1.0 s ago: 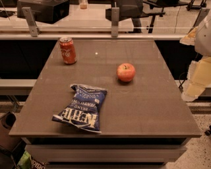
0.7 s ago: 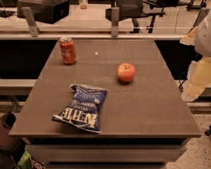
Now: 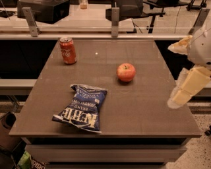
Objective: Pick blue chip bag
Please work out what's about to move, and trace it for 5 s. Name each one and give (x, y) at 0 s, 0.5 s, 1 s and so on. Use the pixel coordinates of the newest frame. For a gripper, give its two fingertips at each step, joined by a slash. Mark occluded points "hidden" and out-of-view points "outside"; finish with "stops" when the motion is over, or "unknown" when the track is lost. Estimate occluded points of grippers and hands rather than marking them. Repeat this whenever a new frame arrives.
blue chip bag: (83, 108) (83, 108) (83, 108) (83, 108) (83, 108) (83, 108) (83, 109) (82, 109) (81, 108) (81, 106) (80, 104)
robot gripper: (171, 106)/(168, 48) (146, 112)/(149, 55) (115, 114)/(126, 57) (82, 112)/(101, 60) (72, 111)/(93, 62) (72, 114)/(93, 66) (71, 120)/(94, 76) (70, 124)/(92, 82) (72, 120)/(88, 90) (72, 117)/(85, 93) (73, 113)/(82, 97)

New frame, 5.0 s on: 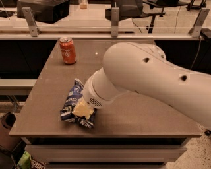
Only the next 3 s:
blue chip bag: (80, 104) (80, 104) (81, 103) (85, 94) (89, 86) (93, 78) (97, 70)
robot gripper: (73, 113)/(82, 97) (73, 112)/(82, 96) (74, 111)/(82, 94) (79, 100)/(85, 84) (85, 92)/(90, 76) (90, 84)/(95, 67) (95, 76)/(100, 59)

